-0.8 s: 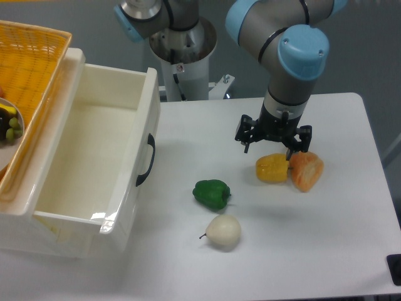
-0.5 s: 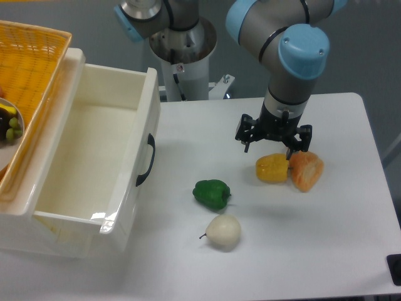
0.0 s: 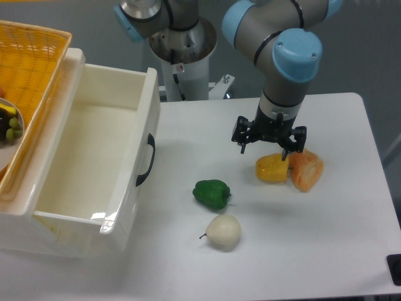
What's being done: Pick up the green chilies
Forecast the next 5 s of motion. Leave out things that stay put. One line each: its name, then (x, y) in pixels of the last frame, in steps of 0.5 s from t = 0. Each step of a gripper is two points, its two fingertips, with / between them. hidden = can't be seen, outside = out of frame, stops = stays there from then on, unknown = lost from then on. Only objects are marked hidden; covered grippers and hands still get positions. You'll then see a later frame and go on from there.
gripper: (278, 158)/(241, 152) (272, 151)/(236, 150) (265, 150)/(232, 156) (259, 154)/(229, 166) (244, 162)/(218, 179) (231, 170)/(205, 187) (232, 177)/(206, 195) (231, 178)/(207, 198) (229, 179)/(207, 200) (226, 184)/(203, 205) (224, 184)/(201, 204)

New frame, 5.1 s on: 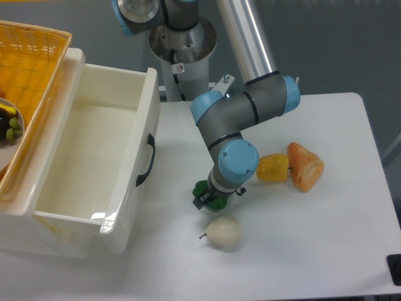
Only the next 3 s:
green bell pepper: (212, 194) (212, 194) (212, 194) (213, 193) (217, 190) (234, 182) (241, 174)
gripper: (223, 184)/(200, 204) (222, 184)/(199, 204) (221, 184)/(199, 203) (218, 187)/(202, 201) (224, 185)/(210, 196) (242, 178)/(225, 187) (250, 170)/(230, 173)

